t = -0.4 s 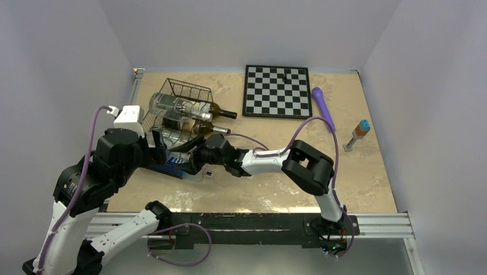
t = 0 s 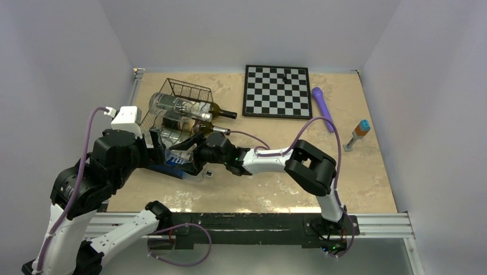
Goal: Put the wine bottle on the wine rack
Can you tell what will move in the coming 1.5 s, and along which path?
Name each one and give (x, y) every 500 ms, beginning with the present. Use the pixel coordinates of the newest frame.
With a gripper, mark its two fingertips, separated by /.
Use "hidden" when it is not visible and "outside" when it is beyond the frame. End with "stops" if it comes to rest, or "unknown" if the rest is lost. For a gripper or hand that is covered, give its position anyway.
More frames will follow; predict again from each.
robot's left gripper: (136, 146)/(164, 145) (131, 144)/(160, 145) (137, 144)/(164, 148) (131, 158)/(157, 159)
robot's right gripper: (170, 150)/(176, 168) (189, 150)/(202, 167) (276, 135)/(297, 144) (336, 142)/(364, 147)

